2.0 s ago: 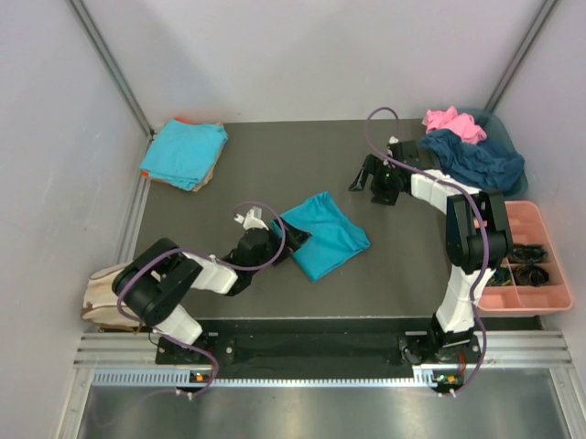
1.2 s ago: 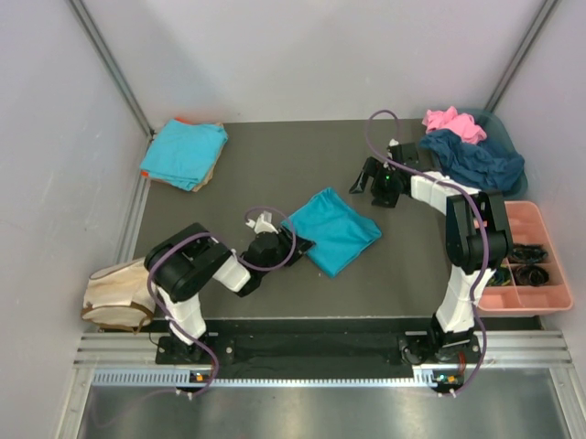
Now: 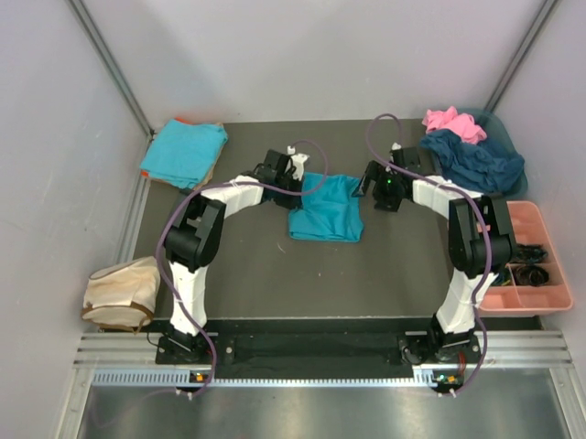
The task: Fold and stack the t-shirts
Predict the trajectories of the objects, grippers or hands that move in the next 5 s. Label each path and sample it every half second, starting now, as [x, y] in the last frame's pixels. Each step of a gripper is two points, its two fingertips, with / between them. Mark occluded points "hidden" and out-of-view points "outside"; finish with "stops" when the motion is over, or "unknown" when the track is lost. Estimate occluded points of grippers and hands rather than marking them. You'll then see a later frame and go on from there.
robot's left gripper: [300, 207]/[300, 207] [282, 204]/[294, 207] [290, 205]/[304, 204] [286, 209]/[299, 207] [283, 214]/[296, 210] [280, 214]/[293, 211] [278, 216]/[290, 212] stops
robot's right gripper: [353, 196]/[374, 206] [352, 197]/[373, 207] [343, 202]/[364, 209] [338, 200]/[357, 204] [332, 200]/[347, 202] [331, 202]/[343, 204] [333, 206]/[333, 206] [332, 196]/[332, 196] [336, 192]/[336, 192] [347, 199]/[347, 199] [352, 197]/[352, 197]

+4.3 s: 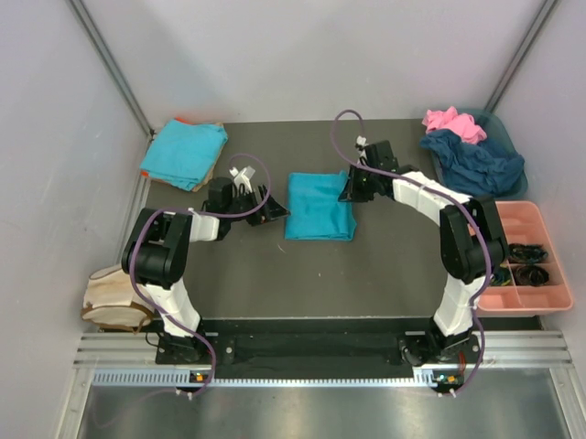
robot's left gripper: [278, 217]/[289, 212] [278, 219]/[290, 214] [278, 219]/[290, 215] [282, 217]/[292, 212] [298, 211]/[309, 206] [300, 208]/[313, 205] [305, 205]/[318, 205] [305, 205]/[318, 205] [305, 205]/[318, 205] [305, 205]/[318, 205] [310, 202]/[323, 203]
robot's right gripper: [341, 199]/[341, 199] [352, 196]/[352, 196] [349, 202]/[356, 203] [350, 201]/[372, 206] [350, 199]/[372, 204] [346, 201]/[367, 207] [342, 200]/[363, 206] [347, 196]/[370, 201] [334, 196]/[354, 202] [331, 203]/[350, 209] [331, 202]/[350, 209]

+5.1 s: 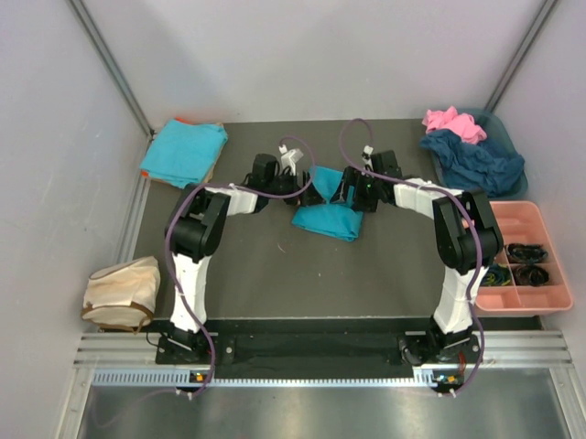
folded teal t-shirt: [331, 204] [331, 204] [333, 207] [329, 205] [312, 196] [268, 170] [225, 154] [196, 152] [190, 153] [188, 154] [186, 154]
robot's left gripper: [312, 201]/[326, 203] [319, 203]/[329, 205] [329, 211]/[329, 211] [328, 210]/[329, 211] [300, 197]/[302, 197] [261, 165]/[263, 166] [215, 136]/[217, 136] [185, 146]/[187, 146] [175, 147]/[177, 147] [149, 145]/[177, 151] [148, 149]/[177, 150]
robot's right gripper: [331, 202]/[350, 209] [331, 202]/[350, 209] [331, 202]/[350, 208] [335, 204]/[358, 210] [346, 194]/[372, 199] [341, 206]/[364, 212] [338, 212]/[361, 218] [335, 214]/[358, 221] [333, 214]/[355, 220] stops

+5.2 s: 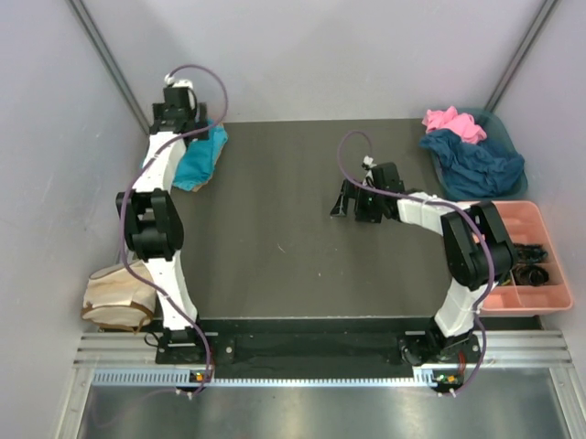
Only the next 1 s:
robot's left gripper: [169, 136]/[199, 134] [226, 165]/[255, 161] [208, 212]/[238, 206]
robot's right gripper: [331, 214]/[355, 218] [345, 199]/[374, 197] [381, 238]/[413, 241]

